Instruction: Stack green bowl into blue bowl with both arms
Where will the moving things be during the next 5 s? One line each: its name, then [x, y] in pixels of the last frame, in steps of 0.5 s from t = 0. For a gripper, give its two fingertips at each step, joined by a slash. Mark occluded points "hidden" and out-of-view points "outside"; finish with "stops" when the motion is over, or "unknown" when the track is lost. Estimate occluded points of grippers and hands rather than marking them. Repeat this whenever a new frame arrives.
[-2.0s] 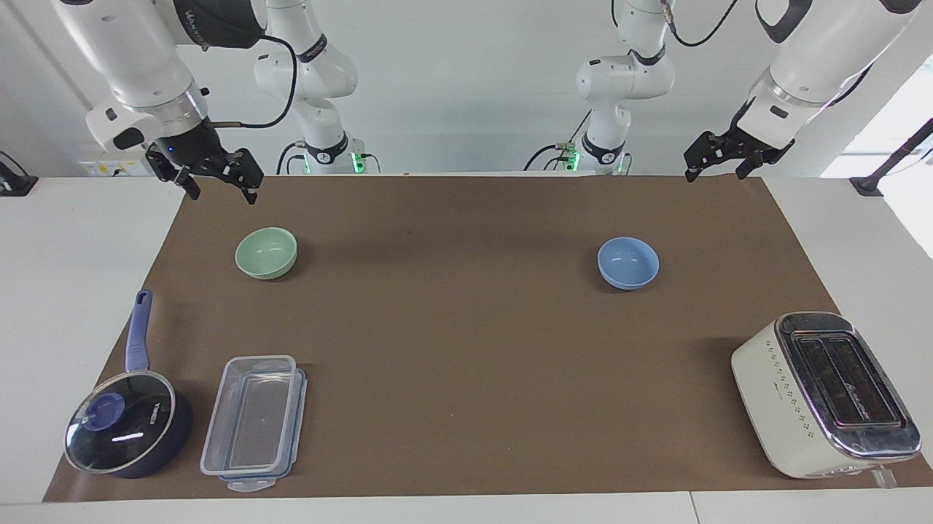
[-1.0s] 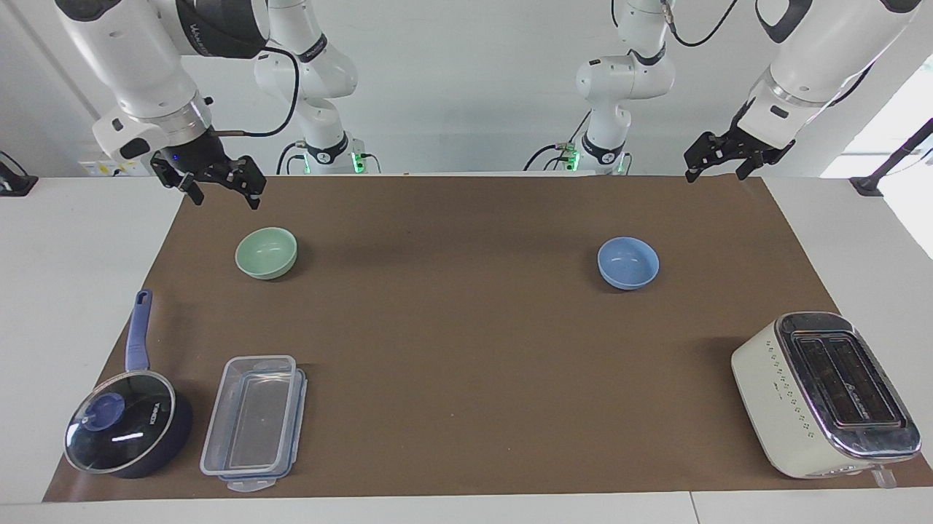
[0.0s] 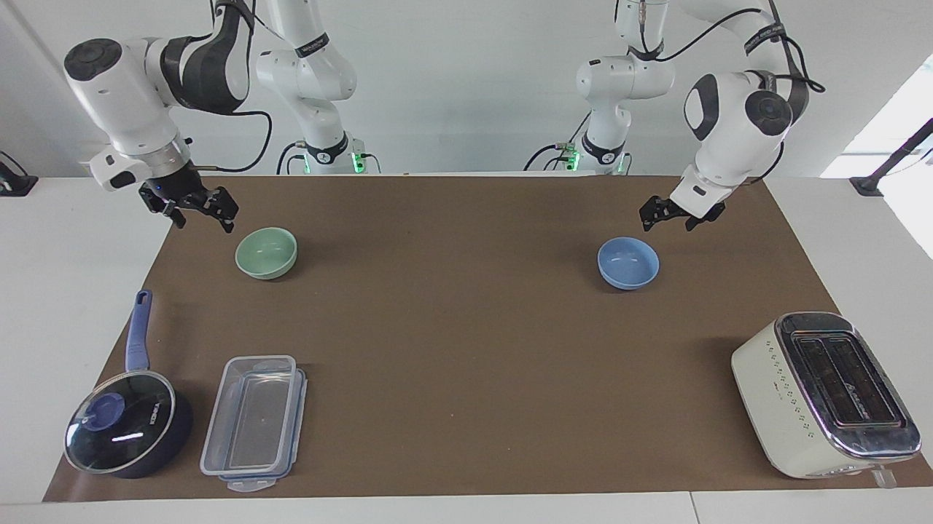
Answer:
green bowl: [265, 253] [265, 253] [265, 253] [265, 254] [261, 259] [241, 245] [255, 230] [270, 231] [300, 230] [373, 229] [447, 237]
blue bowl: [628, 263] [628, 263] [628, 263] [619, 257] [609, 253] [491, 236] [472, 244] [464, 250] stops
robot's left gripper: [649, 226]/[688, 225] [636, 246]/[672, 246] [632, 253]/[662, 254] [644, 255]/[646, 255] [637, 252]/[639, 252] [518, 236]/[520, 236] [498, 244]/[500, 244] [484, 243]/[495, 244] [505, 235]/[543, 236] [632, 218]/[673, 218] [675, 192]/[720, 192]
robot's right gripper: [184, 225]/[229, 230] [205, 239]/[244, 245] [223, 250]/[257, 254] [236, 255]/[245, 256] [235, 254]/[237, 255] [210, 240]/[212, 240] [220, 226]/[223, 226] [231, 226]/[234, 226] [255, 225]/[257, 225] [339, 221]/[342, 221] [418, 232]/[420, 232]

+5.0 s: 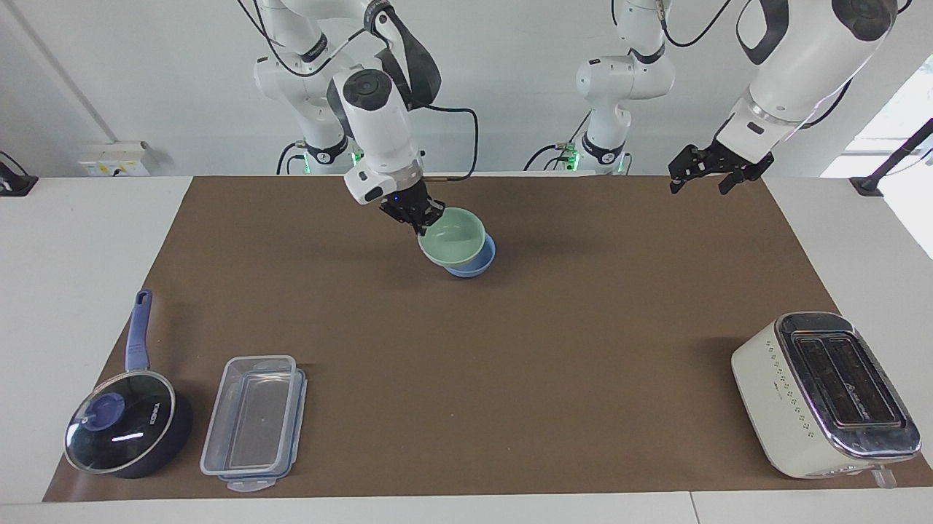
robot's right gripper: [421, 233]/[423, 233] [435, 243]/[437, 243] [437, 242]/[439, 242] [437, 240]/[439, 241] [436, 239]/[438, 240] [419, 231]/[450, 234] [342, 220]/[383, 224] [269, 214]/[318, 221] [236, 214]/[287, 219] [232, 205]/[283, 210] [228, 203]/[279, 208]

